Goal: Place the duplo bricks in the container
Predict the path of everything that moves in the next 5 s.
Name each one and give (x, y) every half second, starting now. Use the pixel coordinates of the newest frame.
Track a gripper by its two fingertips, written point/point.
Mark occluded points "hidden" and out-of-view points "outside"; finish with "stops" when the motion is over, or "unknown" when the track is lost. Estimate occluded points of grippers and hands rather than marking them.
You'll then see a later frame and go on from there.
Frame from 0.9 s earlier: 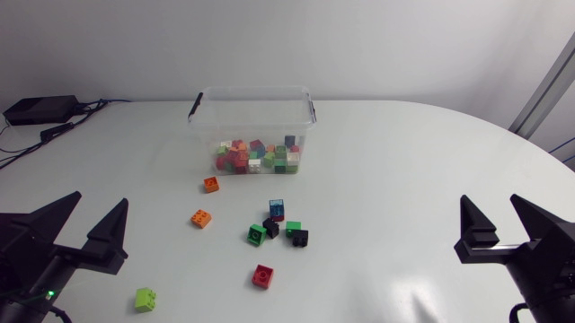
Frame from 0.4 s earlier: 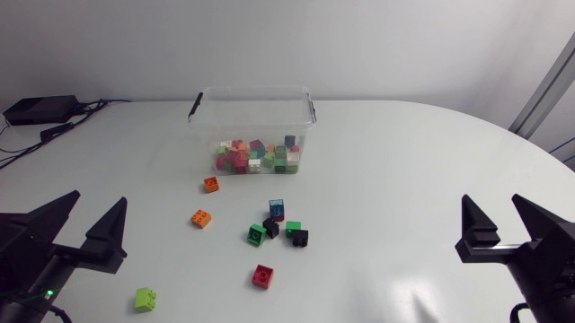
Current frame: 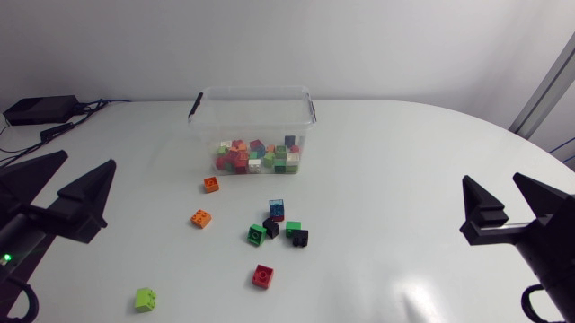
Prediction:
lime green duplo brick: (146, 300) (146, 300) (146, 300) (146, 300) (148, 289) (150, 278) (165, 237) (188, 176) (210, 124) (222, 139) (232, 144)
green and black duplo stack: (297, 234) (297, 234) (297, 234) (297, 234) (297, 234) (297, 234) (297, 234) (297, 233) (302, 202) (296, 144) (287, 101)
robot's left gripper: (71, 158)/(122, 169) (144, 191)/(174, 216) (149, 248)/(153, 289) (144, 274)/(140, 317) (149, 290)/(146, 319) (148, 295)/(146, 312) (167, 240)/(167, 256) (192, 180)/(196, 193) (213, 124)/(220, 133) (207, 90)/(225, 102) (168, 81)/(198, 103)
robot's right gripper: (455, 182)/(507, 180) (418, 190)/(460, 185) (394, 217)/(428, 198) (369, 249)/(392, 216) (349, 264)/(365, 227) (313, 259)/(323, 224) (301, 255)/(308, 231) (300, 248)/(302, 240) (306, 225)/(309, 217) (297, 170)/(301, 162) (287, 111)/(293, 106)

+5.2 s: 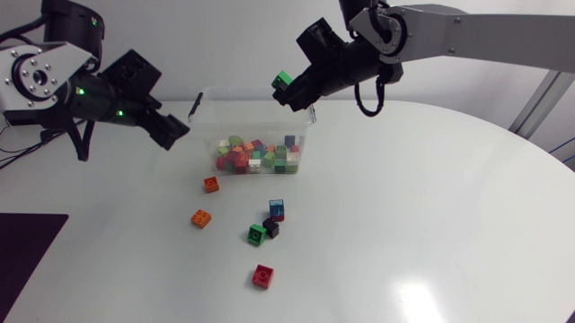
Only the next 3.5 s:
green and black duplo stack: (283, 86) (278, 132) (278, 146) (279, 150) (279, 150) (279, 150) (279, 150) hidden
orange duplo brick: (200, 218) (200, 218) (200, 218) (201, 219) (201, 221) hidden (210, 117) (215, 83)
blue and red duplo stack: (277, 210) (277, 210) (277, 210) (277, 210) (277, 210) (276, 209) (275, 203) (280, 191)
robot's left gripper: (163, 111)/(191, 136) (182, 178)/(202, 207) (188, 206)/(209, 228) (196, 221)/(207, 232) (192, 212)/(202, 221) (193, 172)/(204, 183) (204, 118)/(215, 128) (212, 89)/(224, 96)
robot's right gripper: (279, 105)/(284, 100) (272, 103)/(283, 96) (287, 127)/(309, 109) (291, 192)/(303, 162) (285, 229)/(290, 200) (279, 222)/(282, 195) (275, 219)/(276, 209) (280, 195)/(282, 184)

